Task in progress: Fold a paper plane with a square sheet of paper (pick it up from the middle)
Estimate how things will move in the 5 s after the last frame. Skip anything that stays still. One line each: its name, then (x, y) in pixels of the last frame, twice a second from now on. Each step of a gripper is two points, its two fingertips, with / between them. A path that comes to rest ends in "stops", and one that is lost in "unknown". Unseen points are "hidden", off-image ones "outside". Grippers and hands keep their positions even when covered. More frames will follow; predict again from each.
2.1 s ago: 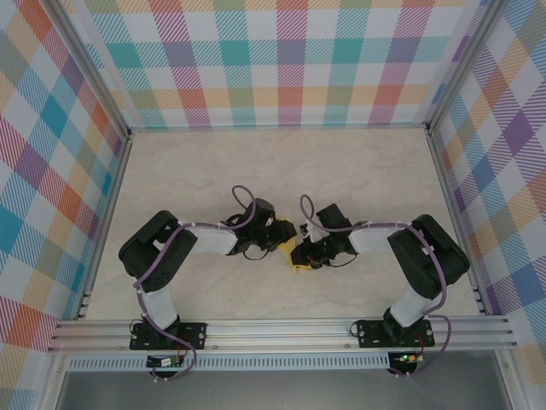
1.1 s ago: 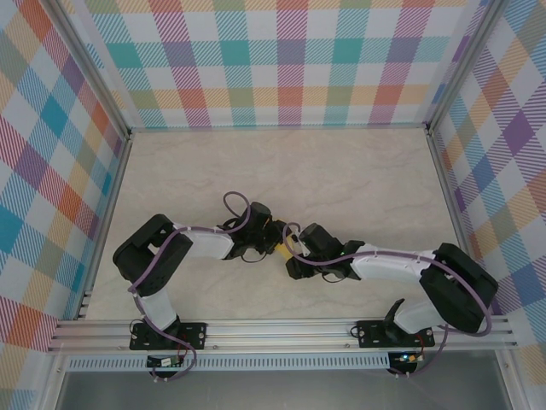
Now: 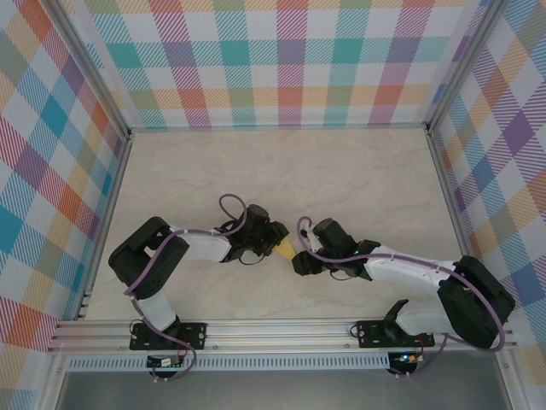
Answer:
robot's right gripper: (294, 264)/(305, 260) (292, 258)/(297, 259) (293, 258)/(297, 259) (294, 259)/(296, 259) (296, 266)/(296, 266) (296, 267)/(299, 267) (297, 272)/(297, 272) (296, 273)/(297, 273) (299, 272)/(302, 272) (287, 256)/(289, 257) (283, 252)/(285, 254)

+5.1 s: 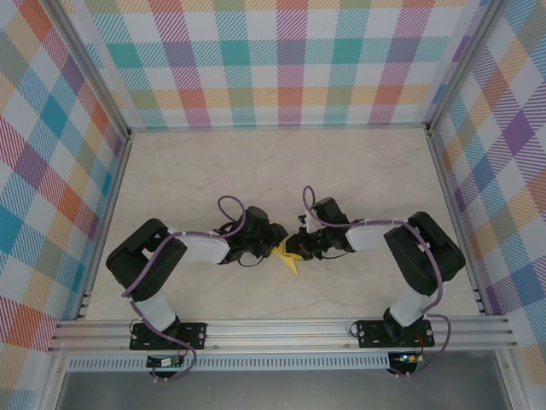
robot's left gripper: (278, 244)/(285, 236) (278, 245)/(285, 236) (277, 244)/(285, 236) (278, 245)/(285, 237) (278, 245)/(285, 237) (277, 245)/(285, 237) (276, 245)/(285, 237) (273, 231)/(285, 222) (275, 235)/(286, 227) (263, 232)/(274, 224) (258, 229)/(268, 220)
robot's right gripper: (283, 253)/(285, 254) (284, 263)/(286, 264) (288, 269)/(289, 270) (294, 275)/(294, 275) (289, 265)/(290, 265) (284, 261)/(285, 262) stops

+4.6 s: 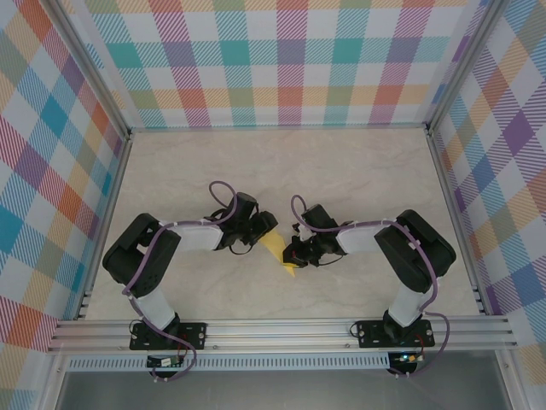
robot's left gripper: (263, 232)/(273, 224) (255, 228)/(265, 219) (241, 218)/(252, 209) (276, 231)/(277, 231) (279, 242)/(279, 242) (277, 247)/(277, 247) (274, 244)/(274, 244) (263, 237)/(263, 237) (253, 230)/(253, 230) (245, 221)/(245, 221) (265, 225)/(265, 225)

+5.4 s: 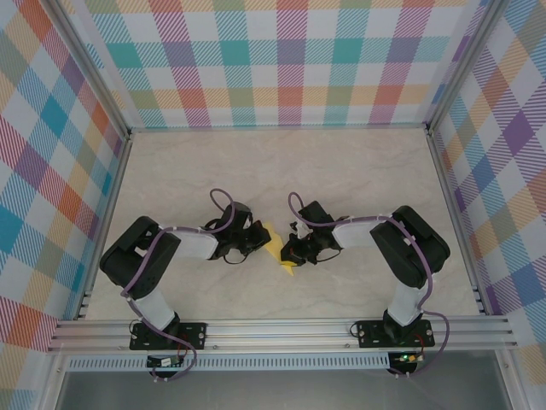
robot's left gripper: (269, 238)/(269, 238) (271, 237)/(271, 237) (270, 237)/(270, 237) (270, 237)/(270, 237) (270, 237)/(270, 237) (270, 237)/(270, 237) (268, 237)/(268, 237) (259, 219)/(277, 212) (255, 238)/(276, 231) (251, 244)/(258, 242) (249, 246)/(254, 244)
robot's right gripper: (281, 263)/(281, 263) (280, 259)/(281, 259) (272, 249)/(272, 249) (282, 262)/(283, 262) (283, 264)/(284, 264) (282, 265)/(283, 266) (297, 280)/(299, 280) (312, 248)/(332, 251) (302, 242)/(323, 248) (288, 241)/(305, 246) (276, 238)/(290, 242)

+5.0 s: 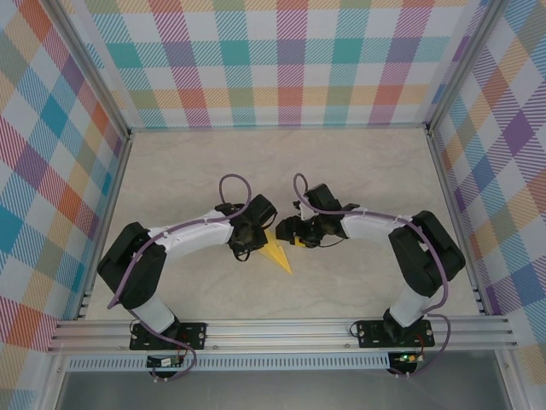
yellow paper plane: (269, 243) (270, 243) (270, 243) (271, 243) (281, 224) (288, 212) (288, 215) stops
robot's left gripper: (249, 246)/(254, 244) (249, 245)/(254, 243) (249, 245)/(254, 243) (249, 245)/(255, 243) (245, 228)/(253, 224) (232, 234)/(240, 230) (229, 237)/(237, 232) (229, 237)/(237, 232) (229, 237)/(238, 232) (225, 235)/(237, 229) (180, 225)/(212, 212)
robot's right gripper: (276, 238)/(290, 242) (270, 245)/(280, 248) (270, 252)/(279, 253) (272, 255)/(277, 254) (285, 232)/(286, 232) (292, 223)/(293, 223) (291, 227)/(296, 227) (288, 228)/(299, 228) (286, 226)/(299, 226) (289, 201)/(320, 201) (362, 195)/(395, 197)

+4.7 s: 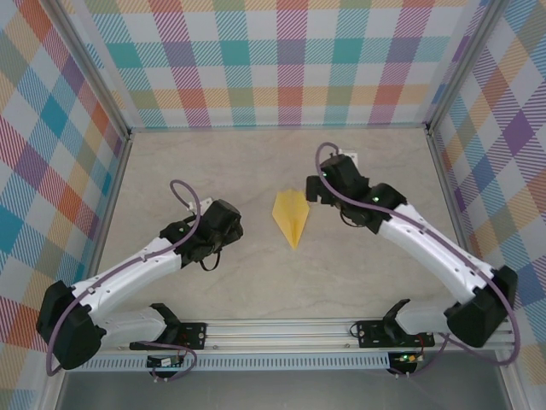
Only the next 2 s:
robot's left gripper: (214, 234)/(233, 225) (157, 225)/(189, 210) (147, 222)/(178, 210) (167, 212)/(197, 208) (166, 205)/(195, 200)
robot's right gripper: (315, 183)/(350, 184) (365, 205)/(397, 206) (359, 201)/(387, 200) (360, 197)/(388, 196) (360, 197)/(388, 196)

